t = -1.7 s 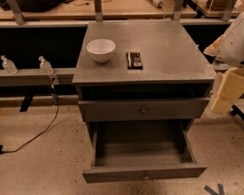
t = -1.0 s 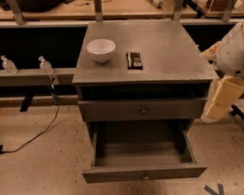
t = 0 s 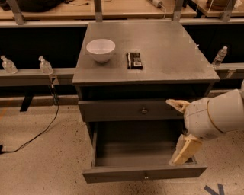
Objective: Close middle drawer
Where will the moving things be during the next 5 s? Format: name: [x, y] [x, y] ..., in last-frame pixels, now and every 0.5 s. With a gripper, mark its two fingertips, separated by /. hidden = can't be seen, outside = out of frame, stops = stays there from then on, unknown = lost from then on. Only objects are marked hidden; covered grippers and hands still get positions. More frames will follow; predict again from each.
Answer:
robot gripper: [167, 101]/[172, 164] [166, 104]/[171, 164] [167, 114]/[170, 169] [168, 127]/[169, 177] [167, 134]/[169, 181] [168, 136]/[169, 182] [168, 138]/[169, 182] [166, 141]/[169, 183] [164, 141]/[168, 182] [162, 142]/[166, 181] [161, 143]/[164, 179]

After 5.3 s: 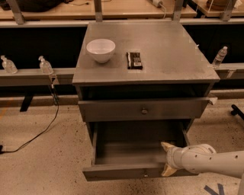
gray drawer with round knob: [142, 149] [142, 147] [142, 145] [142, 143] [141, 142] stops
robot gripper: [161, 143]/[162, 175] [162, 140]/[163, 171] [162, 133]/[165, 169] [162, 134]/[163, 163] [162, 132]/[162, 160] [162, 128]/[162, 157] [162, 129]/[161, 155] [164, 136]/[164, 164] [168, 147]/[167, 165] [172, 158]/[170, 167] [171, 163]/[169, 168]

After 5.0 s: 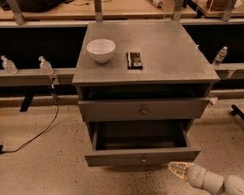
gray drawer with round knob: [141, 140] [141, 140] [141, 140] [141, 139] [140, 138] [140, 136] [140, 134] [140, 133] [140, 131] stops
robot gripper: [171, 163]/[169, 168] [167, 161]/[165, 165] [163, 159]/[162, 163] [160, 158]/[159, 161] [156, 157]/[155, 159] [151, 152]/[150, 155] [151, 150]/[149, 153] [146, 146]/[145, 149] [141, 143]/[140, 146] [141, 142]/[140, 145] [140, 140]/[139, 144]

